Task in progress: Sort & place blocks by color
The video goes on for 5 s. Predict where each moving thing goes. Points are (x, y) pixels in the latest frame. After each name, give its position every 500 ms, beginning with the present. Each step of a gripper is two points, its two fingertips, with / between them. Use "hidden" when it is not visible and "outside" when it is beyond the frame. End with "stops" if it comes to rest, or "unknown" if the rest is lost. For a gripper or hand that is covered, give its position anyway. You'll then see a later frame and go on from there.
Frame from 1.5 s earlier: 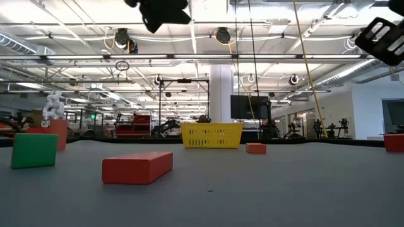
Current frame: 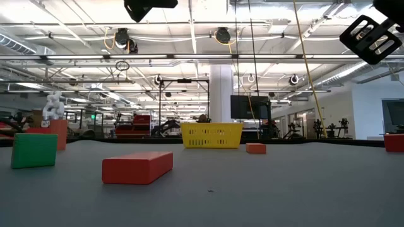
red block: hidden hidden (331, 28) (262, 30) (220, 74) (220, 99) (220, 125) (220, 143) stops
robot's left gripper: (177, 3)/outside (184, 13)/outside (196, 54)/(202, 47) (193, 68)/(200, 65) (197, 30)/(202, 25) (190, 28)/(194, 23) (178, 24)/(181, 18) (177, 21)/(181, 15) (160, 18)/(162, 12) (145, 17)/(147, 12) (143, 17)/(145, 11)
robot's right gripper: outside outside outside/(392, 14) (250, 35)/(250, 37) (220, 82)/(222, 84) (222, 105)/(224, 105) (221, 106)/(227, 107) (202, 95)/(209, 97) (195, 115)/(199, 116) (194, 133)/(198, 132) (202, 143)/(204, 141)

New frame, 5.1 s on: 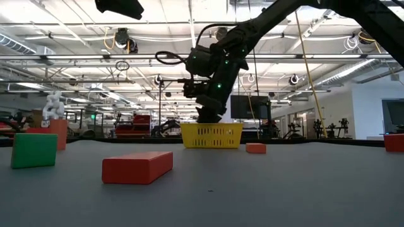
yellow plastic basket: (211, 135) (211, 135) (208, 135) (207, 135) (206, 135) stops
robot's right gripper: (205, 144)/(207, 143) (207, 146)/(209, 144) (203, 144)/(204, 143) (201, 143)/(202, 143) (191, 135)/(195, 134) (189, 144)/(193, 143) (193, 148)/(195, 147) (206, 125)/(206, 125) (200, 122)/(201, 123) (195, 136)/(196, 135) (195, 147)/(193, 144)

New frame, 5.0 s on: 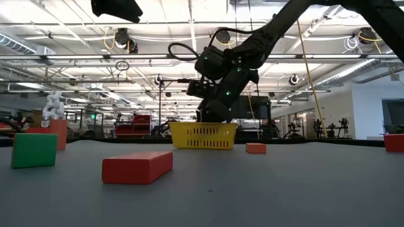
red block: (214, 144) (216, 144) (217, 144) (217, 144) (217, 144) (222, 143) (226, 143) stops
green block: (194, 143) (196, 143) (198, 143) (199, 143) (199, 143) (205, 143) (208, 143) (208, 143) (208, 143) (208, 143) hidden
yellow plastic basket: (203, 136) (205, 136) (206, 136) (206, 136) (206, 136) (213, 135) (217, 135) stops
robot's right gripper: (195, 147)/(193, 144) (199, 149)/(198, 148) (201, 149)/(201, 149) (206, 135)/(209, 136) (204, 128)/(208, 132) (226, 140)/(225, 138) (231, 138)/(224, 132) (213, 103)/(213, 101) (209, 122)/(212, 124) (206, 142)/(210, 143) (203, 144)/(207, 143)

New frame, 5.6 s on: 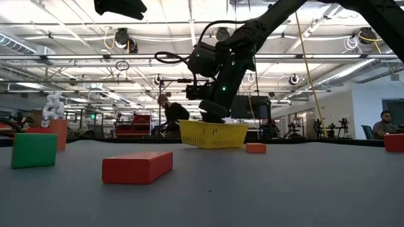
robot's left gripper: (145, 18)/(147, 11) (143, 20)/(146, 13) (143, 20)/(146, 13) (143, 20)/(146, 13) (143, 20)/(146, 13) (143, 20)/(146, 13) (143, 21)/(145, 14) (144, 19)/(147, 12) (161, 3)/outside (190, 15)/(193, 6) (197, 23)/(201, 13)
robot's right gripper: (204, 143)/(204, 143) (205, 144)/(206, 141) (198, 136)/(200, 135) (191, 149)/(197, 149) (195, 148)/(199, 147) (205, 147)/(206, 146) (219, 101)/(220, 102) (307, 32)/(300, 42) outside outside outside

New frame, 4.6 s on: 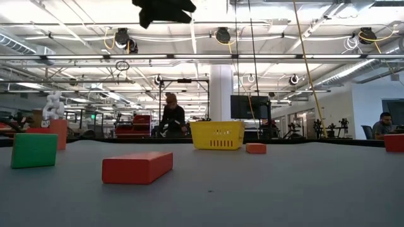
red block: (222, 143) (222, 143) (222, 143) (222, 143) (222, 143) (227, 143) (232, 143) (230, 143) (220, 144) stops
yellow plastic basket: (217, 135) (217, 135) (217, 135) (217, 135) (217, 135) (220, 135) (223, 135) (219, 135) (207, 135) stops
robot's left gripper: (192, 20)/(196, 10) (197, 23)/(201, 13) (213, 51)/(218, 43) (216, 75)/(222, 67) (207, 93)/(211, 89) (209, 112)/(210, 110) (199, 125)/(203, 125) (186, 125)/(189, 125) (178, 110)/(181, 110) (155, 102)/(158, 100) (152, 121)/(155, 121)
robot's right gripper: outside outside (283, 23)/(277, 45) (229, 64)/(237, 73) (223, 103)/(227, 104) (227, 124)/(231, 123) (242, 134)/(245, 133) (241, 131)/(243, 132) (235, 124)/(239, 128) (234, 125)/(238, 128) (231, 100)/(235, 103)

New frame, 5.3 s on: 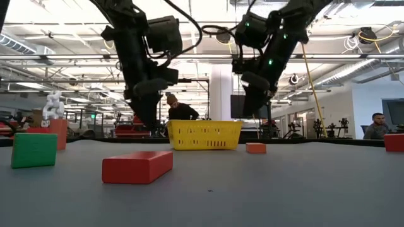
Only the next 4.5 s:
red block: (217, 144) (216, 143) (217, 143) (221, 144) (224, 144) stops
robot's left gripper: (153, 130)/(156, 131) (167, 124)/(171, 125) (171, 121)/(177, 122) (172, 121)/(178, 121) (170, 131)/(176, 132) (155, 127)/(160, 128) (150, 91)/(153, 90) (159, 45)/(159, 39) (163, 40)/(164, 35) (163, 38)/(164, 33)
robot's right gripper: (244, 117)/(249, 116) (239, 125)/(244, 126) (240, 125)/(244, 127) (240, 125)/(245, 126) (244, 128)/(249, 129) (255, 119)/(259, 119) (281, 128)/(277, 129) (271, 123)/(269, 126) (255, 138)/(269, 144) (242, 150)/(261, 156)

